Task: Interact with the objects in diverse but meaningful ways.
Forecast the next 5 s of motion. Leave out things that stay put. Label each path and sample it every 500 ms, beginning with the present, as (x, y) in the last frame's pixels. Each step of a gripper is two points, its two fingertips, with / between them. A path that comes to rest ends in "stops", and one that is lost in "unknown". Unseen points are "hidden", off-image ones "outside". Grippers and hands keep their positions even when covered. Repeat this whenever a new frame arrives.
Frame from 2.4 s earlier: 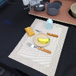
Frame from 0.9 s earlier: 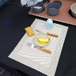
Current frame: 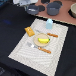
gray saucepan: (32, 9) (30, 11) (25, 16) (24, 18) (24, 19) (25, 22) (25, 23) stops
white toy fish: (32, 10) (30, 11) (25, 16) (24, 18) (24, 20) (25, 23) (26, 24) (26, 24) (26, 24) (26, 24) hidden
gripper: (27, 9)/(27, 9) (24, 9)/(24, 9) (19, 14)/(19, 14) (17, 17)/(18, 17) (19, 20)/(19, 20) (19, 23)/(19, 23) (20, 26)/(20, 26) (17, 27)/(23, 24) (16, 21)/(25, 16) (18, 19)/(28, 14) (20, 25)/(30, 20)

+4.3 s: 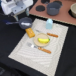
orange toy bread loaf: (30, 33) (30, 33) (30, 33) (30, 33) (30, 33) (30, 33) (31, 33) (30, 33) (29, 33) (28, 34) (20, 36)
gripper: (18, 19)/(27, 14) (19, 22)/(29, 17) (22, 29)/(32, 24) (27, 32)/(35, 27) (29, 35)/(37, 30) (29, 35)/(37, 30) (28, 34)/(36, 29) (26, 35)/(34, 30) (26, 35)/(31, 32) (26, 35)/(31, 32) (17, 37)/(23, 34)

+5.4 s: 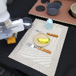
orange toy bread loaf: (11, 38) (8, 42) (4, 45) (1, 49) (3, 51) (9, 53) (18, 55) (27, 57) (33, 60) (37, 61) (39, 60)
gripper: (7, 38)/(14, 36) outside/(7, 41) outside/(6, 45) outside/(5, 45) outside/(6, 47) (3, 54)/(12, 48) (14, 55)/(22, 50) (23, 58)/(30, 52) (30, 60)/(36, 55) (34, 62)/(40, 56) (37, 60)/(45, 51)

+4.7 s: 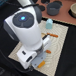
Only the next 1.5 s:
orange toy bread loaf: (38, 62) (39, 59) stops
gripper: (35, 62)/(43, 54) (39, 58)/(48, 49) (40, 53)/(50, 43) (40, 49)/(50, 38)

